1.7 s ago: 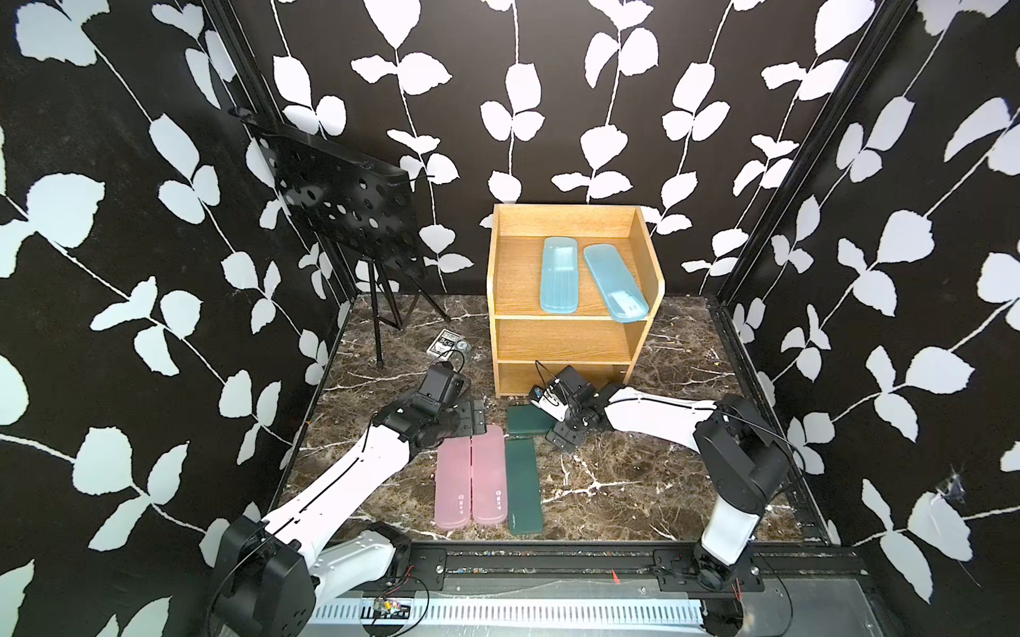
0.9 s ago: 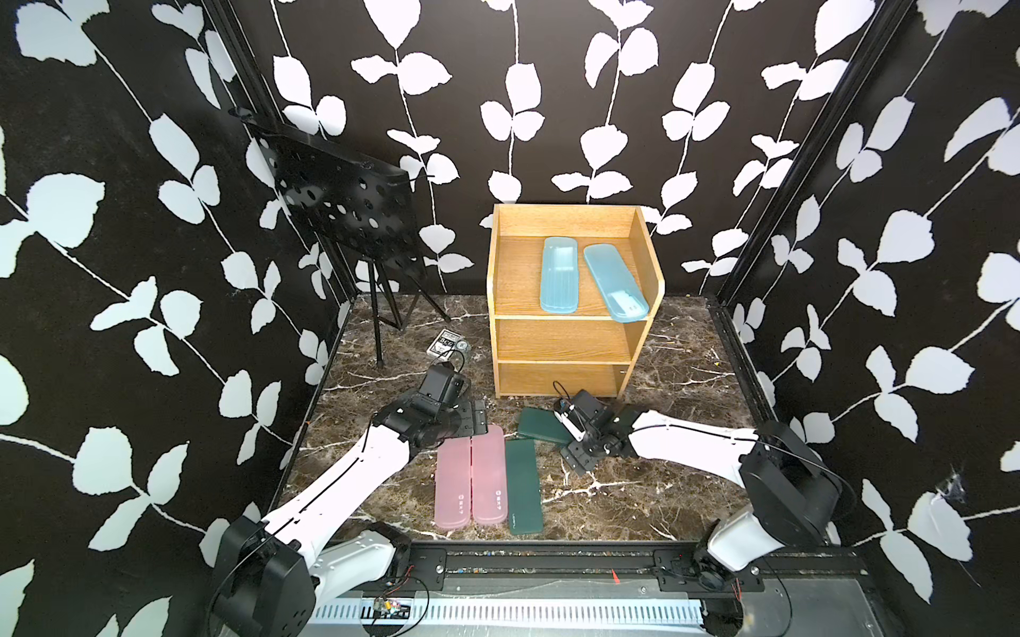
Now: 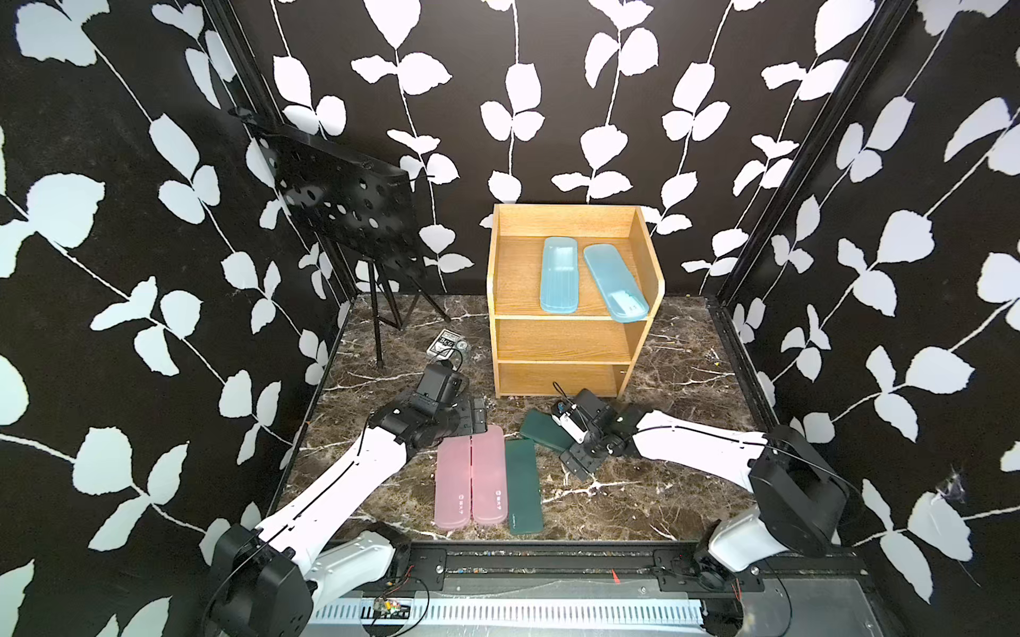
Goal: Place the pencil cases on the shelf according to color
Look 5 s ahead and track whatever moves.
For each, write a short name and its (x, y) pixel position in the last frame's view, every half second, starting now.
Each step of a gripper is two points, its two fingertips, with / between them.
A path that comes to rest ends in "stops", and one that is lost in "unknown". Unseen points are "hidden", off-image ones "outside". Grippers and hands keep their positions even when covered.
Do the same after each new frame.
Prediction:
dark green pencil case: (559, 436) (559, 435) (569, 440) (569, 441) (569, 441) (585, 439) (593, 422) (595, 385) (593, 363) (594, 355) (593, 349)
robot's right gripper: (569, 464)/(595, 437) (568, 459)/(594, 438) (573, 476)/(607, 459) (576, 478)/(610, 466) (570, 477)/(597, 468) (591, 481)/(619, 470) (595, 461)/(624, 450) (598, 420)/(628, 414) (582, 377)/(613, 376) (587, 373)/(627, 377) (605, 410)/(626, 413)

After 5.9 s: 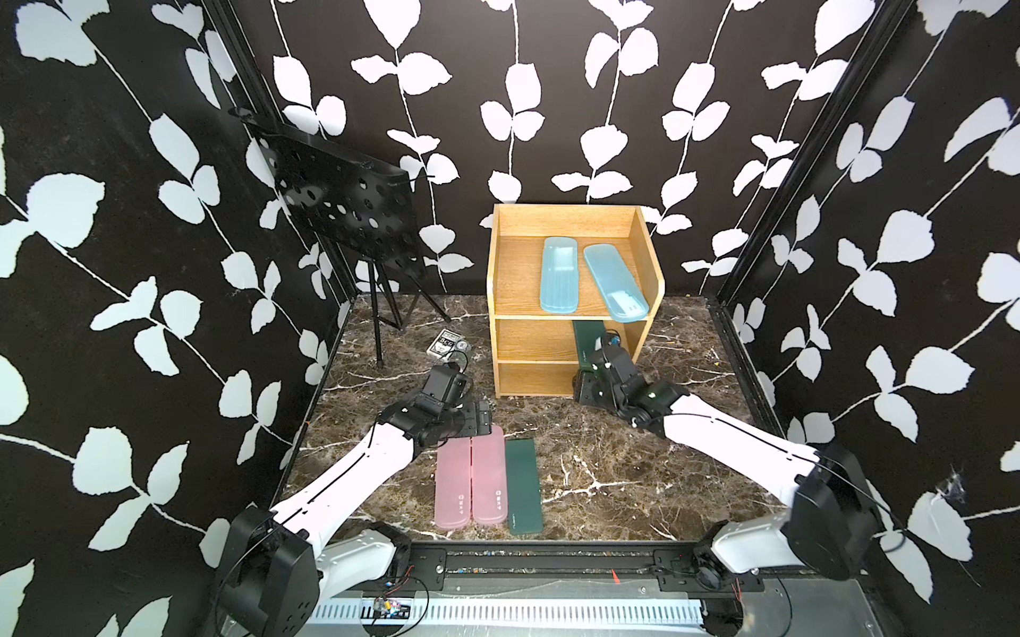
dark green pencil case: (523, 486) (523, 486) (523, 486) (528, 482) (535, 477) (539, 474) (543, 473) (549, 462) (556, 440) (561, 419) (548, 389)
robot's left gripper: (453, 423)/(491, 417) (449, 423)/(488, 417) (440, 429)/(479, 421) (438, 429)/(477, 422) (437, 428)/(476, 421) (438, 430)/(477, 422) (439, 432)/(478, 425) (439, 433)/(478, 425) (433, 418)/(473, 408) (436, 414)/(474, 401) (442, 418)/(480, 406)
robot's right gripper: (573, 382)/(595, 385) (543, 464)/(582, 463) (506, 474)/(546, 469) (514, 476)/(554, 469) (521, 469)/(561, 462) (523, 482)/(563, 476) (529, 500)/(571, 493) (537, 511)/(577, 504) (553, 508)/(581, 502) (559, 462)/(587, 453) (537, 418)/(565, 410)

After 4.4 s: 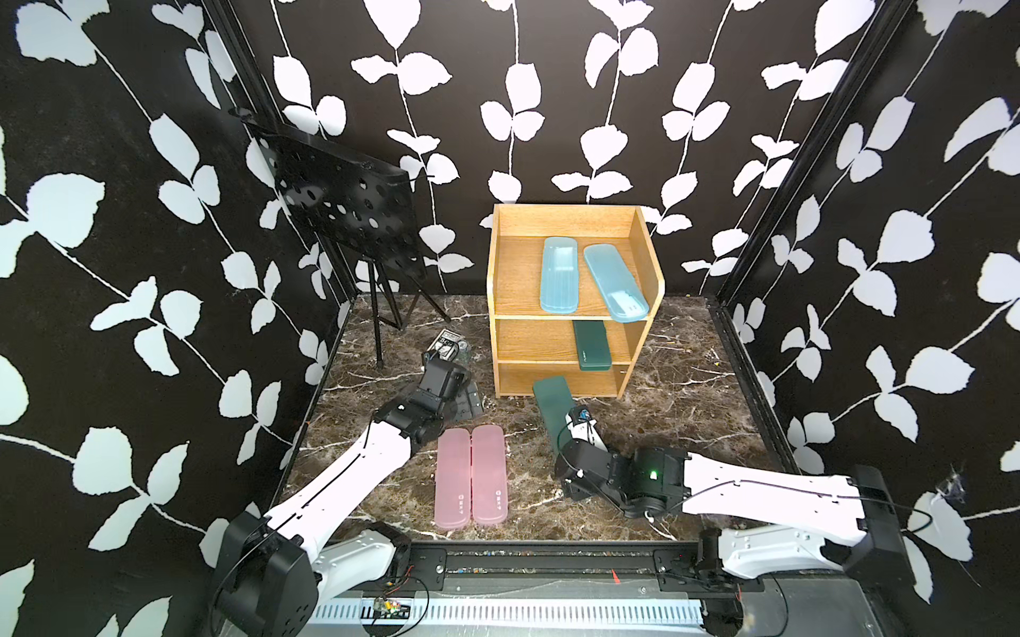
dark green pencil case: (563, 422) (549, 393) (537, 361) (533, 353) (534, 355) (531, 347) (529, 337) stops
pink pencil case: (489, 475) (489, 475) (489, 475) (489, 475) (489, 475) (489, 475) (489, 475) (489, 475) (498, 472) (508, 469) (518, 467)
robot's left gripper: (437, 408)/(475, 395) (442, 418)/(479, 405) (452, 422)/(489, 410) (453, 419)/(490, 408) (450, 422)/(487, 411) (444, 441)/(482, 431) (446, 458)/(483, 446) (465, 477)/(503, 468) (478, 481)/(515, 472) (506, 472)/(544, 465) (443, 465)/(485, 455)
robot's right gripper: (559, 465)/(588, 457) (539, 426)/(567, 417) (523, 387)/(558, 381) (521, 375)/(562, 370) (554, 401)/(572, 399) (538, 397)/(546, 396) (516, 380)/(542, 380) (547, 445)/(583, 440) (565, 466)/(603, 462) (589, 461)/(628, 459) (542, 475)/(581, 470)

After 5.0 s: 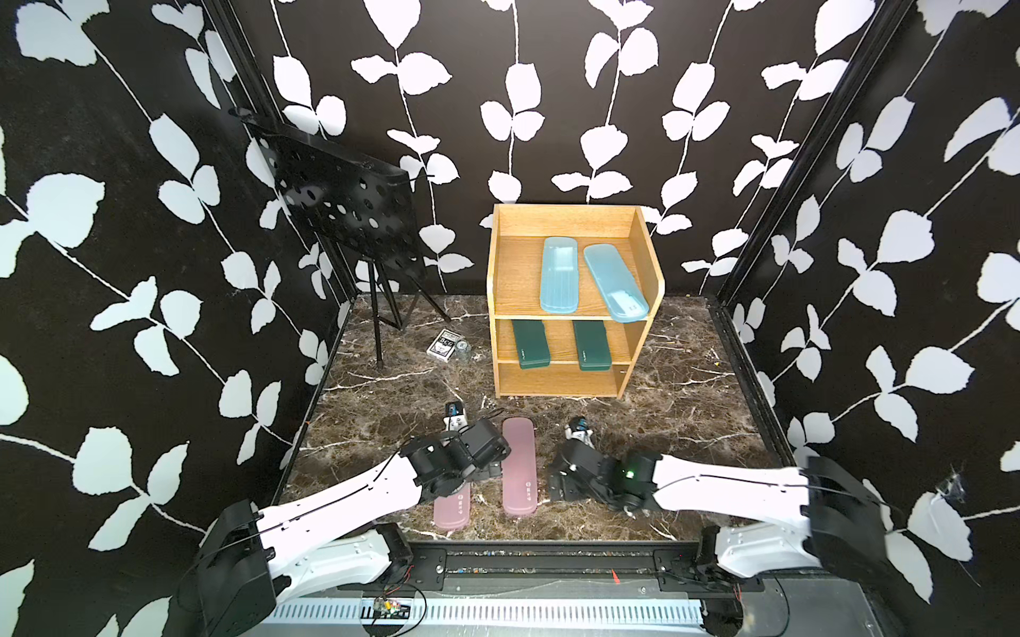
pink pencil case: (518, 467) (518, 467) (518, 467) (517, 468) (533, 466) (547, 463) stops
robot's left gripper: (447, 463)/(489, 454) (430, 483)/(471, 473) (448, 483)/(488, 473) (438, 472)/(478, 461) (438, 480)/(477, 466) (449, 472)/(487, 458) (441, 478)/(479, 464) (436, 477)/(474, 463) stops
robot's right gripper: (548, 477)/(587, 472) (506, 471)/(545, 464) (560, 471)/(601, 467) (517, 472)/(557, 465) (524, 477)/(563, 469) (549, 469)/(574, 462) (535, 483)/(559, 475) (553, 499)/(592, 488) (535, 500)/(576, 489) stops

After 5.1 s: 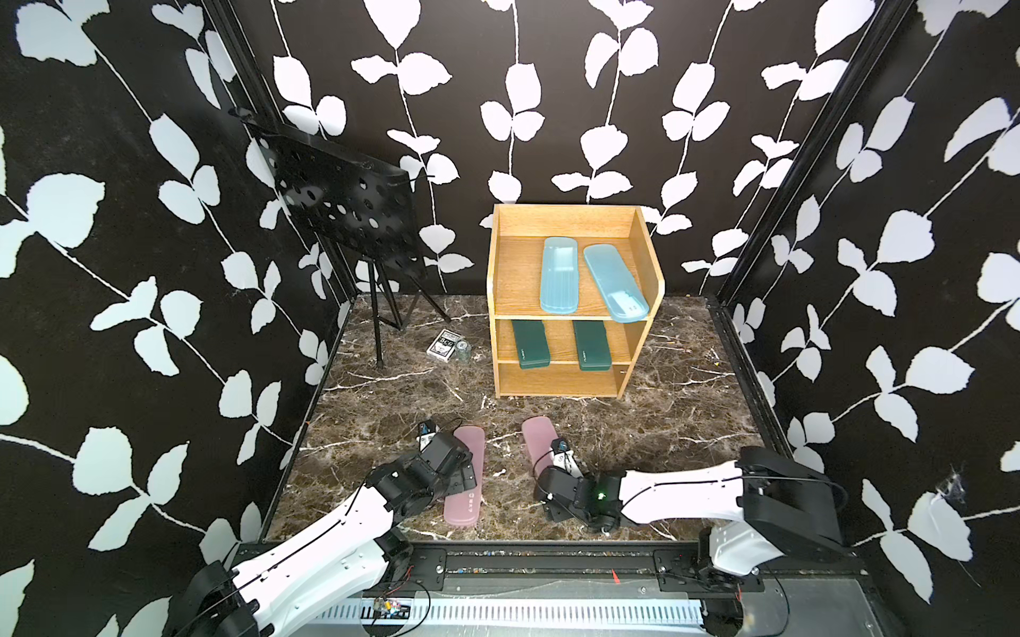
pink pencil case: (548, 462) (588, 428) (575, 387) (574, 385) (578, 396) (576, 387) stops
pink pencil case: (465, 476) (465, 476) (465, 476) (465, 476) (465, 476) (465, 476) (465, 476) (467, 476) (497, 478) (497, 478) (483, 468)
robot's left gripper: (430, 481)/(469, 468) (440, 474)/(478, 462) (448, 472)/(485, 460) (452, 466)/(489, 455) (441, 479)/(479, 468) (442, 479)/(480, 468) (442, 479)/(480, 468) (451, 479)/(487, 466) (481, 475)/(517, 465) (451, 479)/(489, 470) (460, 496)/(497, 489)
robot's right gripper: (547, 496)/(575, 488) (580, 463)/(609, 461) (569, 425)/(596, 424) (569, 417)/(606, 415) (574, 449)/(609, 447) (573, 437)/(586, 437) (573, 419)/(588, 418) (560, 429)/(590, 425) (553, 467)/(593, 460) (523, 479)/(558, 475) (501, 445)/(533, 445)

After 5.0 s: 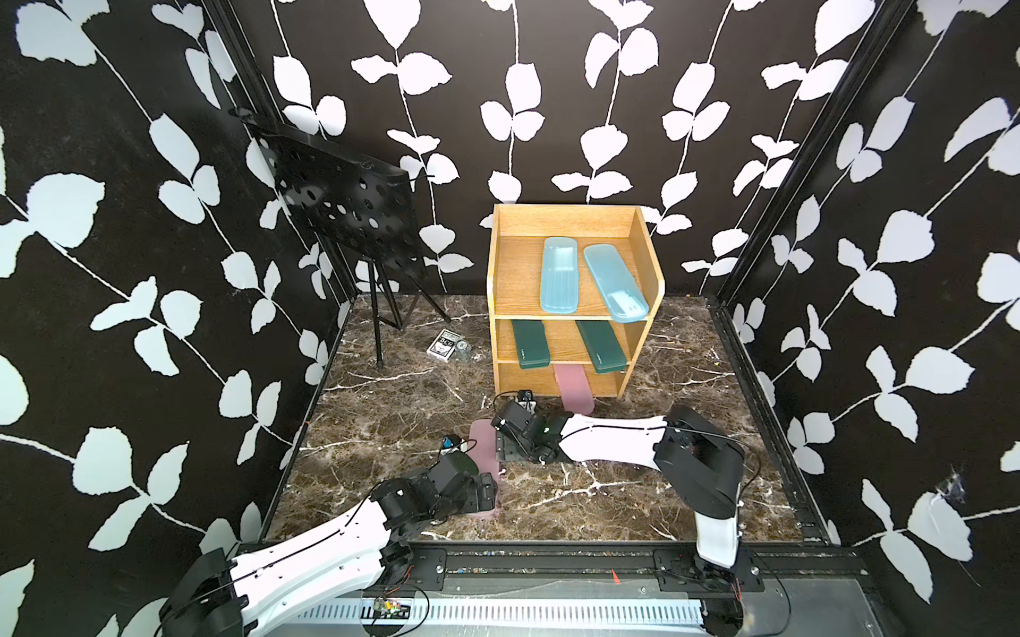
pink pencil case: (483, 468) (496, 462) (497, 459) (496, 459) (496, 459) (510, 460) (542, 426) (532, 392) (523, 379) stops
robot's left gripper: (460, 496)/(497, 489) (483, 483)/(518, 478) (445, 450)/(485, 443) (415, 457)/(455, 445) (409, 455)/(449, 440) (406, 456)/(446, 441) (410, 458)/(449, 442) (416, 455)/(455, 440) stops
robot's right gripper: (501, 445)/(533, 445) (525, 437)/(564, 436) (518, 472)/(558, 463) (484, 493)/(525, 483) (483, 499)/(523, 489) (503, 497)/(533, 491) (537, 474)/(568, 469) (519, 427)/(547, 426) (509, 420)/(545, 417) (521, 446)/(545, 443) (526, 435)/(541, 435)

